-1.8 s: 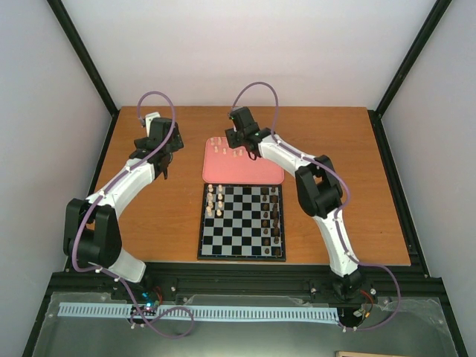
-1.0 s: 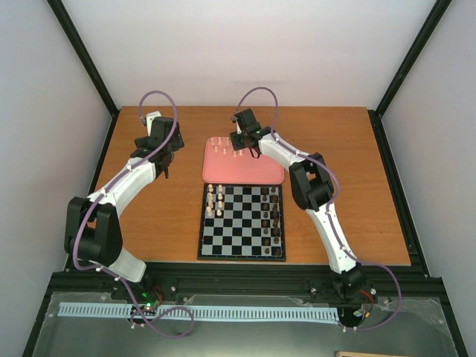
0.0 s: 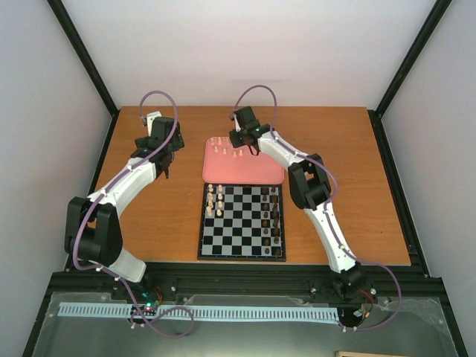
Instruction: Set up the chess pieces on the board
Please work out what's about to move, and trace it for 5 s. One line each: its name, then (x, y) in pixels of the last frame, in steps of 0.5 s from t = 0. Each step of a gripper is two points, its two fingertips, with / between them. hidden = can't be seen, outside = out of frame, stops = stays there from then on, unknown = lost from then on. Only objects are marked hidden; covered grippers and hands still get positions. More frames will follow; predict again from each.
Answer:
robot's right gripper: (236, 137)/(239, 136) (235, 118)/(238, 117) (208, 189)/(211, 186) (205, 214)/(208, 211) (202, 217)/(205, 214) (204, 218)/(206, 215) (203, 218)/(206, 215) (202, 219)/(207, 214) (201, 213)/(213, 202) (227, 154)/(244, 147) (236, 140)/(248, 137)

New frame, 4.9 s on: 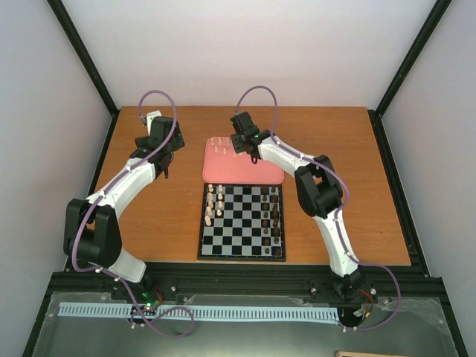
robot's right gripper: (237, 141)/(250, 137) (237, 145)/(247, 142) (239, 152)/(248, 149) (242, 151)/(244, 150) (237, 154)/(240, 153) (229, 207)/(231, 206) (218, 221)/(220, 219) (215, 220)/(217, 218) (217, 221)/(219, 219) (216, 222)/(220, 218) (213, 222)/(222, 213)

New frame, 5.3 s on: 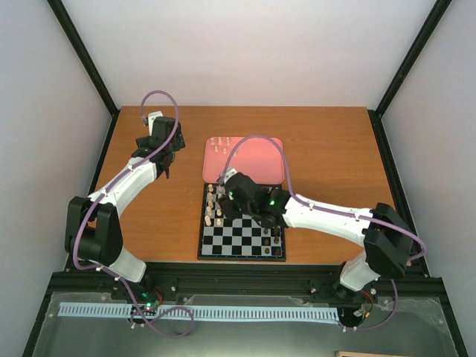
robot's right gripper: (219, 200)/(234, 190) (231, 139)/(247, 134) (224, 129)/(235, 125) (224, 139)/(235, 135) (225, 141)/(232, 138) (227, 139)/(229, 139) (227, 130)/(229, 129) (210, 194)/(212, 192) (208, 232)/(209, 230) (204, 232)/(206, 230) (205, 229)/(206, 228)

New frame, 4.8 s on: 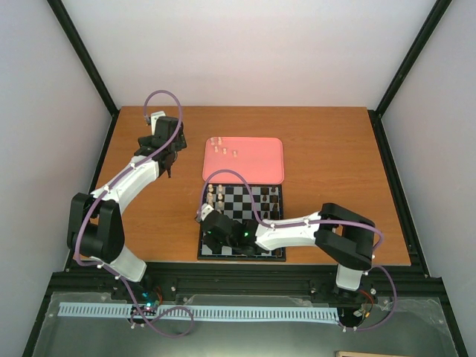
robot's right gripper: (205, 230)/(207, 228) (205, 228)/(207, 226) (205, 227)/(207, 225) (207, 232)/(214, 225) (207, 218)/(218, 209) (224, 155)/(236, 150) (230, 150)/(239, 147) (230, 152)/(237, 149) (232, 152)/(237, 149) (233, 152)/(237, 151) (236, 152)/(237, 152)

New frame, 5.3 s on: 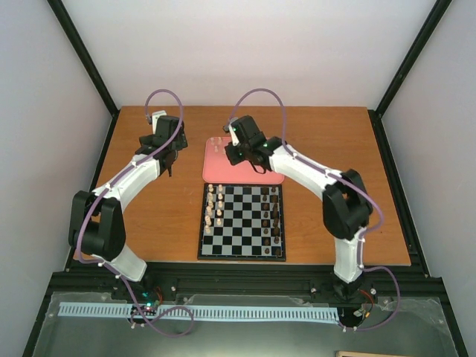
robot's right gripper: (230, 150)/(232, 149) (221, 200)/(222, 199) (215, 226)/(216, 225) (215, 226)/(216, 225) (215, 227)/(216, 225) (214, 228)/(217, 226) (216, 234)/(223, 227) (212, 226)/(228, 211) (212, 171)/(236, 157) (214, 128)/(230, 121) (214, 141)/(226, 135)

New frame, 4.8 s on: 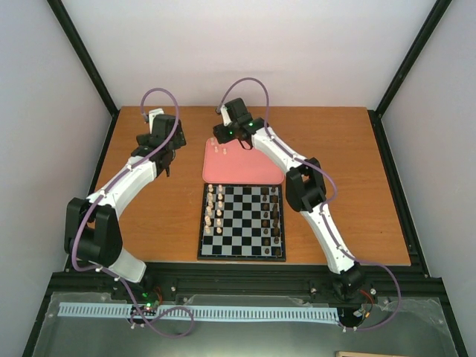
white chess knight: hidden hidden hidden hidden hidden (222, 134) (207, 194) (205, 222) (206, 237) hidden hidden
robot's right gripper: (214, 134)/(229, 128) (215, 141)/(226, 136) (216, 142)/(224, 139) (220, 138)/(222, 138) (220, 137)/(221, 137) (223, 128)/(224, 127) (203, 197)/(204, 196) (211, 230)/(212, 229) (206, 237)/(207, 236) stops

